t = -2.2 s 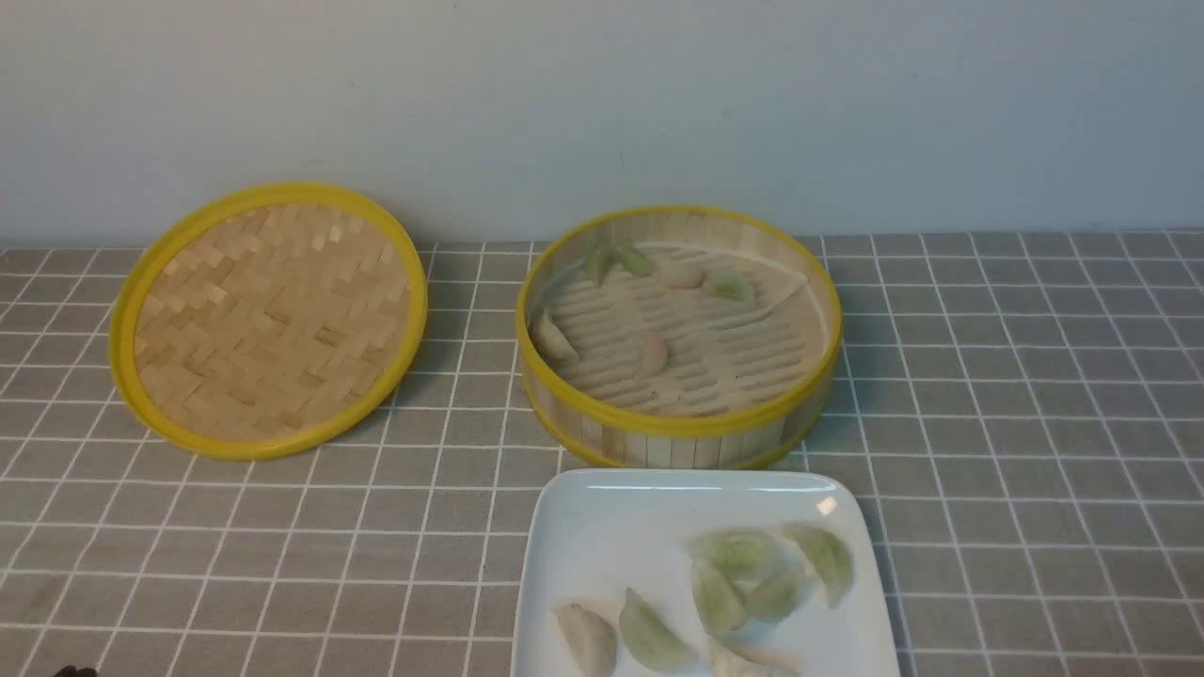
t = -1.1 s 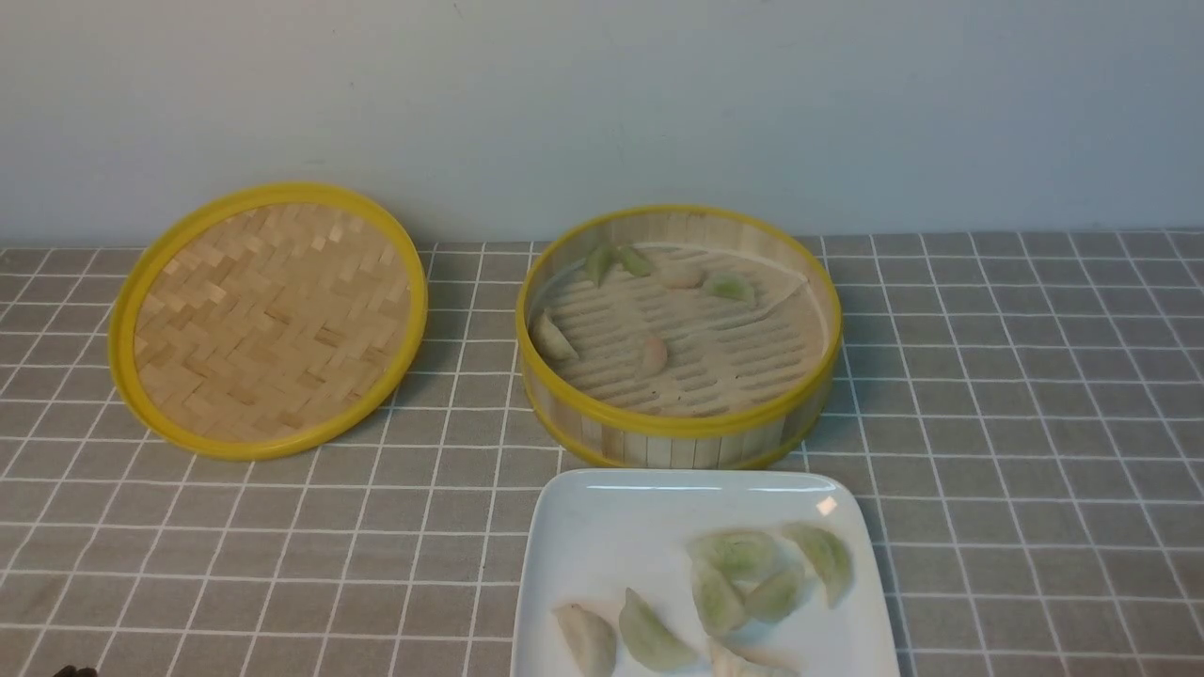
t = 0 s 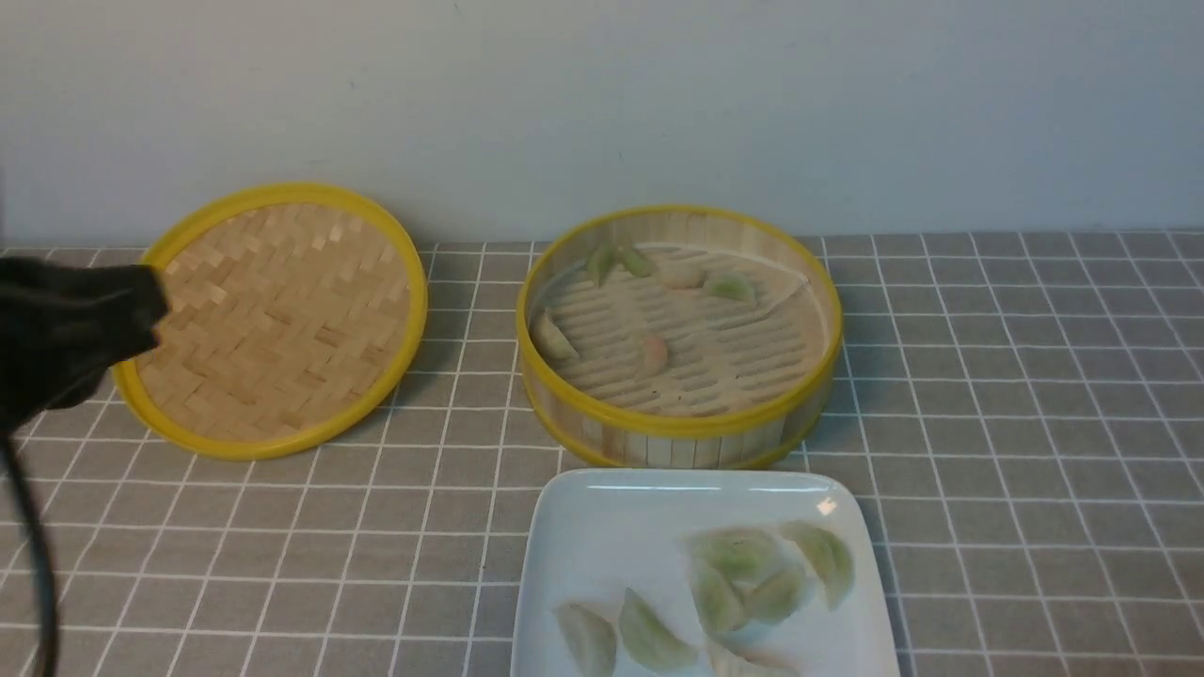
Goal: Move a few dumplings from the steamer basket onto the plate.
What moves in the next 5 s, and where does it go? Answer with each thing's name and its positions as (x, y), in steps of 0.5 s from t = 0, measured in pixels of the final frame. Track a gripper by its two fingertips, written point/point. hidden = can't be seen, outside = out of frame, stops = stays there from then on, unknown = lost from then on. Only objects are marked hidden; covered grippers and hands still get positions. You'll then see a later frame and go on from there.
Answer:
white dumpling: (553, 340) (553, 340) (553, 340) (553, 340) (557, 340) (585, 343) (602, 344) (609, 322) (621, 285) (633, 248) (628, 408)
robot's left gripper: (156, 282)/(156, 282) (483, 307)/(483, 307) (564, 279)/(564, 279) (566, 309)/(576, 316) (550, 311)/(591, 345) (598, 327)/(605, 334) (628, 285)/(632, 289) (589, 294)/(629, 325) (606, 343)/(624, 356) (650, 185)/(674, 195) (618, 465)/(640, 476)

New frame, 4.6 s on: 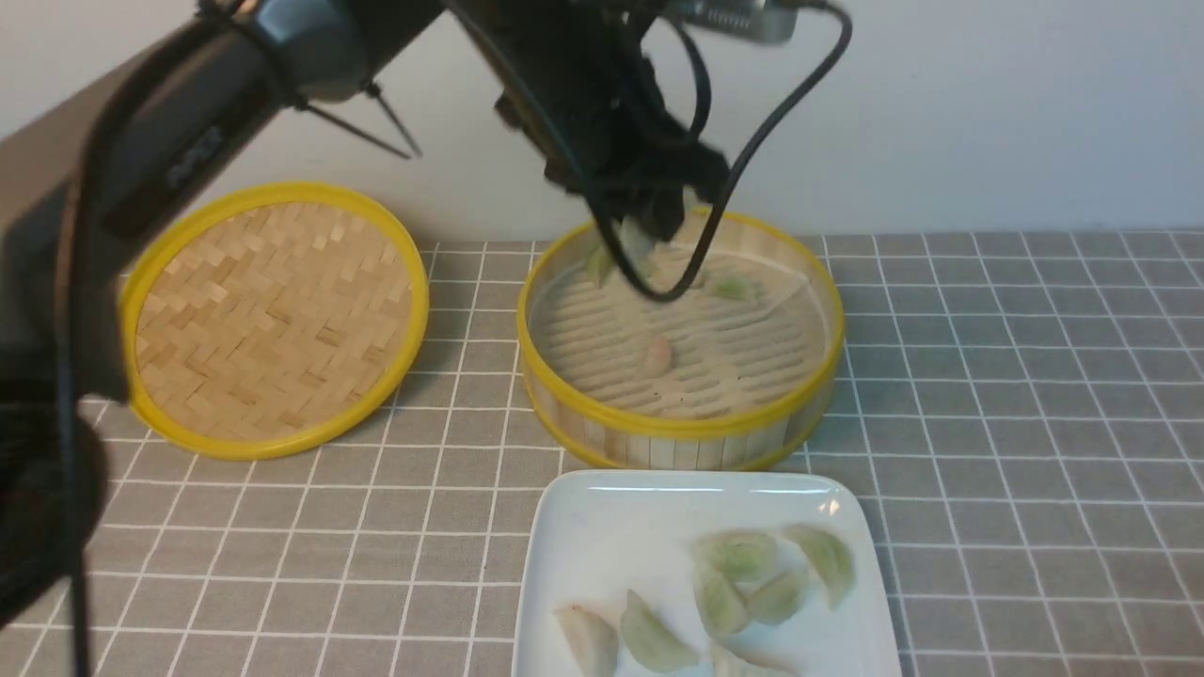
white dumpling: (636, 241) (626, 450) (618, 536) stops
pink dumpling: (657, 355) hidden (657, 355) (657, 355) (655, 357) hidden hidden (670, 536) stops
robot's left gripper: (644, 225)/(670, 234) (621, 474)/(643, 484) (625, 371)/(683, 393) (645, 322)/(700, 341) (644, 354)/(662, 362) (655, 248)/(676, 256) (671, 435)/(693, 446) (658, 513)/(709, 537) (656, 338)/(656, 339) (473, 99)/(473, 99) (307, 326)/(307, 326)

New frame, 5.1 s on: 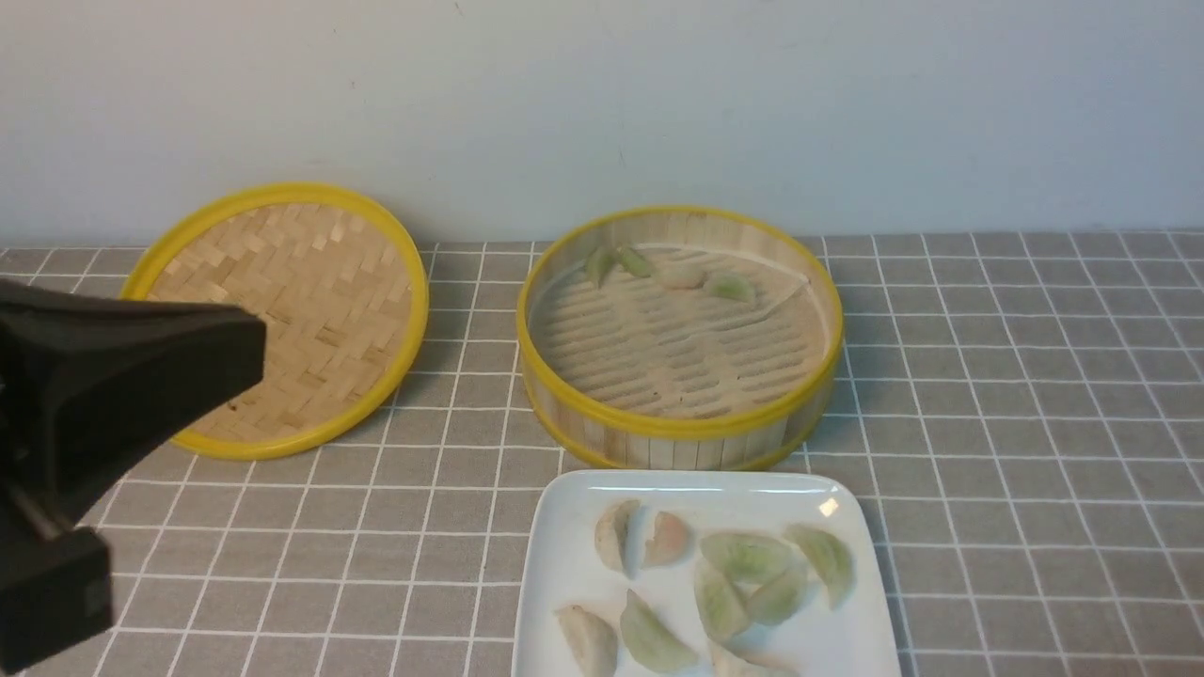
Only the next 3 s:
robot's left gripper: (266, 348)/(266, 348) (6, 351)/(6, 351) outside outside outside stops

